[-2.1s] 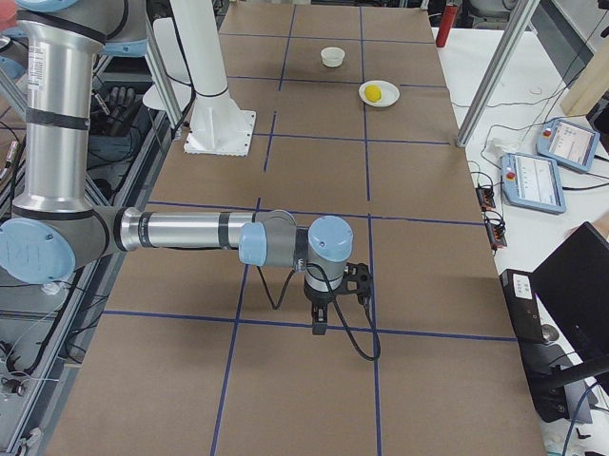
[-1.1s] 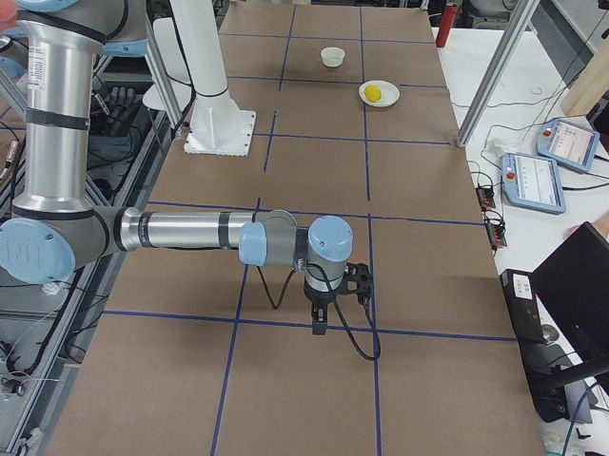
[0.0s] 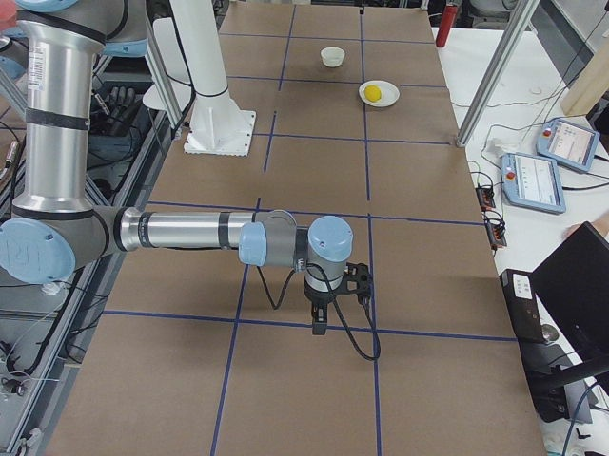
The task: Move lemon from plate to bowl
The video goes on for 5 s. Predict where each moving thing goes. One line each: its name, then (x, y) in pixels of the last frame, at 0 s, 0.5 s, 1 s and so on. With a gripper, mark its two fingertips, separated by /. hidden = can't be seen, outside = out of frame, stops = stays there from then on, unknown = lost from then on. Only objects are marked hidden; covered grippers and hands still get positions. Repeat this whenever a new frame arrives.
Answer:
yellow lemon: (373, 93) (373, 93) (373, 93) (373, 93) (373, 93) (373, 94) (376, 88) (381, 77) (385, 66) (363, 50) (348, 43)
right gripper: (362, 13)/(364, 6) (365, 39)/(369, 31) (368, 64)/(374, 56) (370, 86)/(379, 78) (369, 93)/(377, 85) (367, 97)/(375, 89) (371, 92)/(377, 84) (378, 80)/(382, 73) (385, 69)/(386, 63) (363, 54)/(364, 47) (348, 47)/(349, 41)

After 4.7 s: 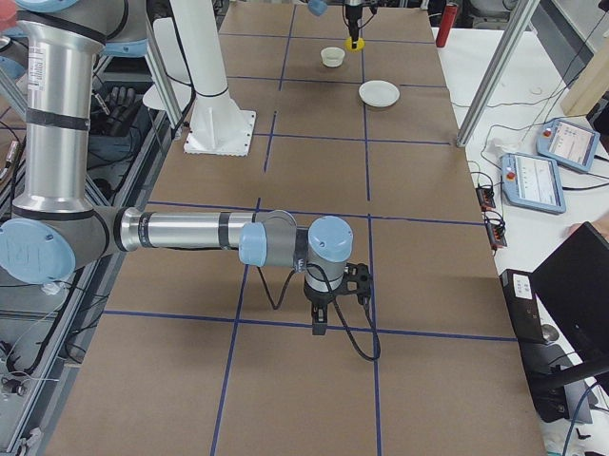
yellow lemon: (354, 44) (343, 43) (335, 43) (334, 49) (332, 54) stops
right gripper: (354, 48)/(355, 41) (343, 46)/(344, 40) (335, 47)/(336, 41) (334, 50)/(334, 44) (333, 53)/(333, 48) outside outside outside outside outside outside

